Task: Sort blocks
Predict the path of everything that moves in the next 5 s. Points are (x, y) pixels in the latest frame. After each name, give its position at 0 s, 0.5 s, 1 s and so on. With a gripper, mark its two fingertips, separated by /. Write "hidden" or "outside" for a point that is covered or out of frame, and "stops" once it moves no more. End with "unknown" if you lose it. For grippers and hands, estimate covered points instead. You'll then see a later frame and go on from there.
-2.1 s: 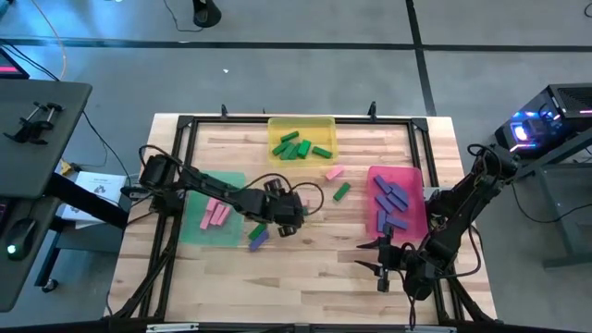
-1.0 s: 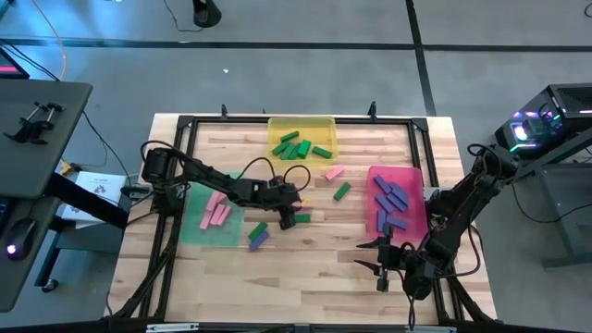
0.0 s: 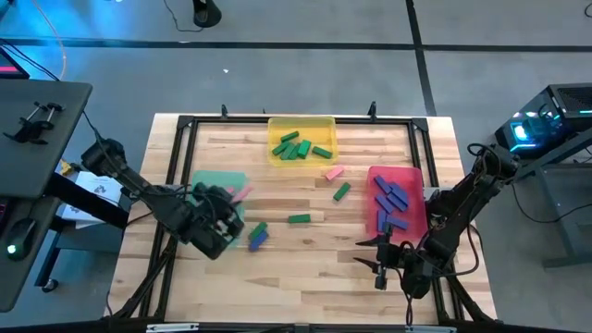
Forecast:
pink block: (241, 194) (225, 193) stops
green block: (299, 218) (299, 218) (299, 218) (298, 217) (297, 216) (296, 216) (296, 208) (297, 199) (297, 191) hidden hidden
robot's left gripper: (240, 197)/(241, 199) (212, 220)/(213, 221) (213, 213)/(218, 216) (232, 192)/(242, 199) (283, 214)/(288, 227) (295, 227)/(300, 239) (295, 230)/(299, 243) (295, 230)/(299, 243) (283, 240)/(287, 254) (272, 235)/(277, 248) (272, 235)/(277, 248)
robot's right gripper: (353, 256)/(355, 244) (353, 256)/(355, 244) (350, 250)/(352, 238) (343, 240)/(347, 229) (309, 240)/(308, 230) (302, 224)/(302, 216) (299, 220)/(299, 213) (303, 223)/(303, 211) (301, 197)/(302, 193) (322, 139)/(325, 136) (319, 144)/(323, 139)

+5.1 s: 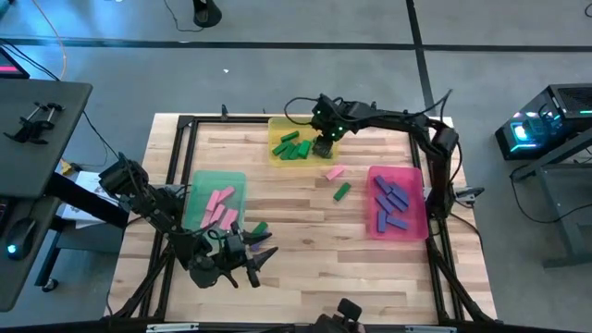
green block: (341, 191) (341, 191) (341, 191) hidden hidden hidden hidden (320, 149) stops
robot's right gripper: (320, 144)/(324, 138) (328, 154)/(329, 145) (344, 202)/(342, 193) (342, 205)/(339, 191) (341, 206)/(338, 195) (349, 196)/(348, 188) (346, 194)/(346, 193) (309, 140)/(310, 138) (313, 144)/(315, 142) (323, 146)/(326, 139) (328, 192)/(328, 183)

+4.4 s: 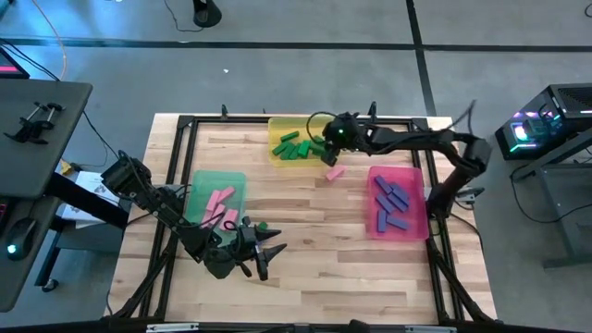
blue block: (259, 240) hidden hidden hidden hidden hidden hidden hidden (307, 248) (311, 251) (316, 254)
robot's left gripper: (281, 233)/(286, 245) (282, 234)/(287, 246) (284, 249)/(288, 259) (255, 250)/(260, 255) (256, 240)/(260, 244) (287, 248)/(289, 250) (272, 239)/(278, 247) (268, 238)/(277, 248) (297, 240)/(298, 244) (324, 250)/(325, 254) (322, 250)/(323, 255)
robot's right gripper: (322, 144)/(326, 137) (326, 182)/(327, 173) (330, 228)/(330, 219) (334, 235)/(333, 225) (334, 235)/(333, 225) (334, 236)/(333, 226) (335, 239)/(334, 229) (335, 239)/(334, 229) (335, 254)/(333, 245) (325, 257)/(322, 247) (322, 258)/(320, 249)

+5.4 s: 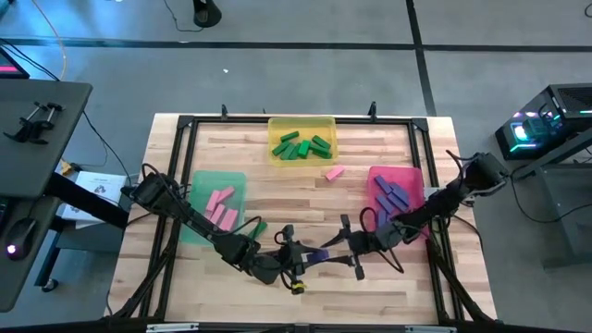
blue block: (318, 255) (317, 254) (337, 240) (380, 194) hidden hidden (399, 201) stops
pink block: (334, 172) (334, 172) (334, 172) (334, 172) (334, 172) (334, 172) (334, 172) hidden (320, 203) (320, 206) (319, 211)
robot's left gripper: (321, 250)/(323, 255) (321, 249)/(323, 255) (317, 244)/(320, 255) (315, 243)/(319, 255) (315, 243)/(319, 255) (315, 243)/(319, 255) (301, 243)/(306, 255) (288, 236)/(294, 248) stops
robot's right gripper: (324, 260)/(321, 249) (322, 263)/(319, 251) (333, 241)/(333, 236) (382, 197)/(385, 194) (394, 193)/(398, 190) (390, 204)/(398, 195) (358, 183)/(365, 171) (336, 174)/(343, 164) (326, 187)/(332, 178) (319, 207)/(318, 196) (321, 214)/(319, 206)

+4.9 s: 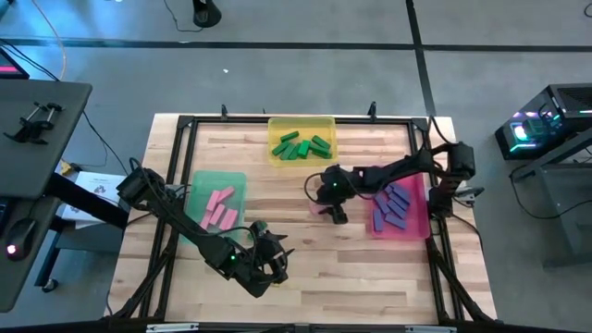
pink block: (320, 206) (314, 230) (313, 235) (311, 240) (307, 245) (261, 222) (218, 199) hidden (220, 216) hidden (220, 216)
robot's left gripper: (288, 237)/(294, 248) (287, 233)/(293, 245) (306, 243)/(310, 257) (318, 240)/(320, 254) (320, 243)/(320, 249) (284, 228)/(287, 232) (214, 214)/(218, 216) (205, 212)/(213, 220) (241, 201)/(252, 214) (274, 215)/(284, 229) (256, 221)/(265, 232)
robot's right gripper: (321, 215)/(318, 205) (312, 231)/(311, 227) (314, 245)/(312, 240) (308, 244)/(307, 239) (308, 246)/(306, 239) (313, 256)/(306, 239) (322, 269)/(313, 252) (325, 277)/(316, 260) stops

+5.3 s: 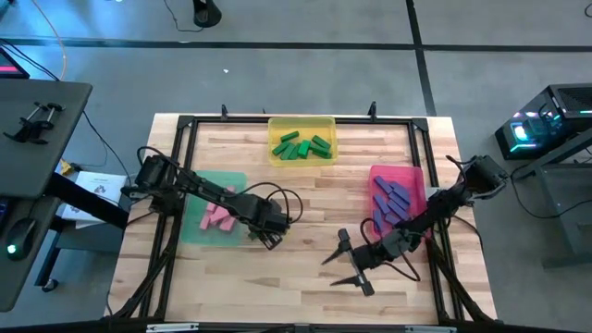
green block: (256, 230) hidden hidden (286, 148) stops
robot's left gripper: (259, 223)/(264, 230) (301, 210)/(303, 213) (304, 136)/(306, 139) (297, 144)/(300, 148) (284, 136)/(289, 145) (280, 169)/(283, 177) (252, 176)/(254, 184) (233, 171)/(234, 179) (231, 179)/(230, 187) (234, 189)/(233, 195) (235, 190)/(235, 192)
robot's right gripper: (328, 283)/(321, 264) (356, 281)/(351, 261) (358, 272)/(356, 252) (357, 267)/(357, 248) (359, 249)/(362, 231) (378, 241)/(378, 225) (363, 210)/(362, 200) (387, 193)/(385, 188) (378, 196)/(376, 191) (376, 198)/(374, 193) (374, 202)/(373, 197)

